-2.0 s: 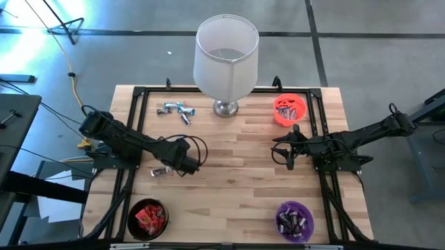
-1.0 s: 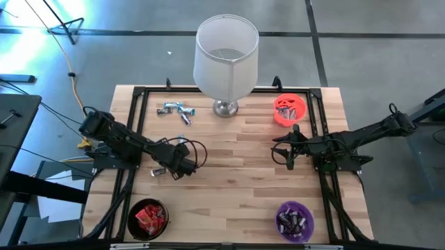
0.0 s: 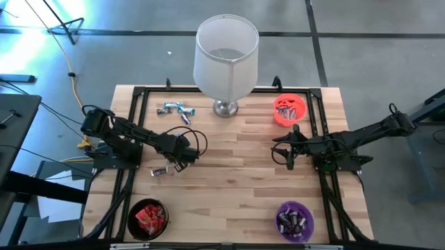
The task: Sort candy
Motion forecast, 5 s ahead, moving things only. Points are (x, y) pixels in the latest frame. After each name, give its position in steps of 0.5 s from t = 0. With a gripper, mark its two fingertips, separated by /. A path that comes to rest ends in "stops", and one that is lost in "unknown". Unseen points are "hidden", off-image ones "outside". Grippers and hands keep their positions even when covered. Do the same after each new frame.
blue and silver candy bar: hidden hidden hidden hidden hidden hidden (197, 152) (198, 152) (203, 151) (216, 159) (226, 167)
robot's left gripper: (173, 152)/(173, 153) (173, 154)/(174, 154) (181, 156)/(181, 157) (182, 154)/(185, 157) (184, 149)/(186, 153) (183, 148)/(187, 153) (181, 151)/(185, 157) (183, 154)/(184, 155) (194, 151)/(194, 152) (206, 156)/(207, 157) (221, 171)/(222, 172)

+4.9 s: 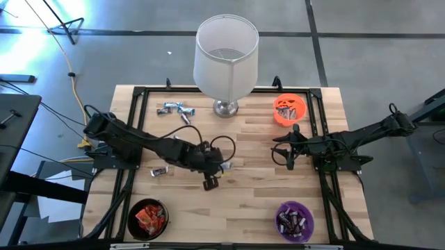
blue and silver candy bar: (225, 166) (231, 169) (237, 160) (243, 151) (248, 144) (249, 145) (250, 146) (251, 147) (252, 147) (282, 125) (286, 111)
robot's left gripper: (220, 167)/(220, 168) (227, 172)/(228, 174) (236, 157)/(236, 159) (243, 149)/(244, 150) (247, 147)/(248, 148) (249, 148)/(249, 149) (248, 151)/(249, 152) (247, 155)/(248, 157) (238, 156)/(239, 161) stops
robot's right gripper: (271, 148)/(272, 140) (269, 145)/(271, 138) (269, 144)/(270, 139) (258, 152)/(257, 145) (255, 151)/(254, 144) (250, 149)/(250, 141) (241, 150)/(241, 144) (241, 149)/(241, 147) (243, 146)/(244, 144) (276, 123)/(277, 122) (295, 103)/(297, 102)

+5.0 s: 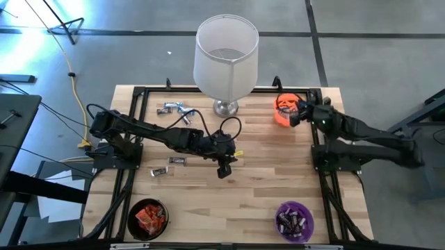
robot's left gripper: (236, 155)/(238, 159) (235, 156)/(236, 161) (225, 158)/(226, 162) (185, 157)/(187, 161) (179, 147)/(179, 151) (184, 143)/(183, 147) (180, 144)/(180, 148) (187, 142)/(188, 145) (187, 136)/(188, 140) (190, 134)/(191, 137) (186, 139)/(187, 142)
robot's right gripper: (295, 102)/(297, 101) (286, 101)/(290, 98) (282, 108)/(287, 105) (270, 136)/(272, 132) (270, 145)/(271, 140) stops

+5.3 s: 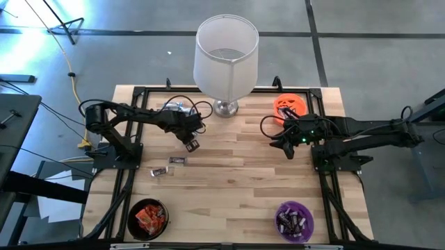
blue and silver candy bar: hidden hidden hidden (219, 132) (226, 138) (232, 141) (232, 142) (237, 140) (258, 127) (284, 110) (282, 111)
robot's left gripper: (186, 140)/(187, 140) (193, 138)/(193, 138) (215, 134)/(215, 134) (219, 132)/(219, 132) (227, 138)/(227, 138) (236, 142)/(236, 142) (236, 142)/(236, 142) (225, 146)/(225, 146) (204, 148)/(204, 148) (193, 142)/(193, 142) (193, 130)/(193, 130)
robot's right gripper: (270, 144)/(271, 139) (269, 142)/(271, 137) (254, 139)/(255, 134) (235, 143)/(235, 137) (232, 142)/(231, 136) (232, 142)/(231, 136) (232, 140)/(232, 139) (232, 140)/(232, 139) (257, 126)/(257, 126) (288, 106)/(288, 106) (289, 103)/(292, 102)

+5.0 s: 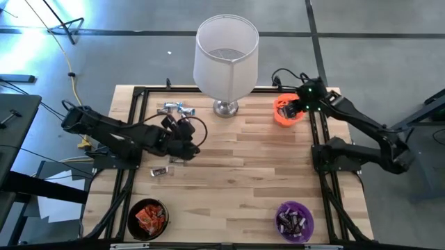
robot's left gripper: (193, 130)/(193, 130) (189, 138)/(189, 138) (175, 121)/(175, 121) (189, 118)/(190, 119) (193, 123)/(195, 127) (187, 116)/(190, 120) (184, 114)/(186, 118) (179, 110)/(182, 115) (180, 108)/(183, 113) (183, 106)/(186, 111) (187, 114)/(189, 119)
robot's right gripper: (288, 104)/(291, 102) (275, 113)/(277, 110) (273, 119)/(274, 116) (272, 122)/(273, 119) stops

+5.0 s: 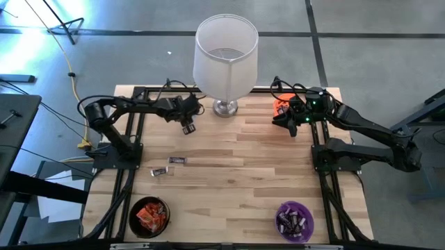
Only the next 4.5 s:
blue and silver candy bar: hidden hidden hidden hidden hidden (200, 115) (206, 130) (209, 134) (210, 134) (212, 135)
robot's left gripper: (187, 113)/(189, 118) (188, 112)/(189, 117) (187, 112)/(188, 117) (188, 116)/(188, 117) (192, 118)/(192, 118) (199, 116)/(199, 116) (204, 131)/(204, 131) (212, 143)/(212, 143) (211, 138)/(211, 138) (211, 137)/(211, 137)
robot's right gripper: (272, 122)/(273, 119) (272, 122)/(273, 119) (272, 122)/(273, 119) (272, 122)/(273, 119) (272, 122)/(273, 119) (272, 122)/(273, 119) (272, 122)/(273, 119) (273, 117)/(275, 113) (275, 109)/(278, 107) (274, 112)/(278, 111)

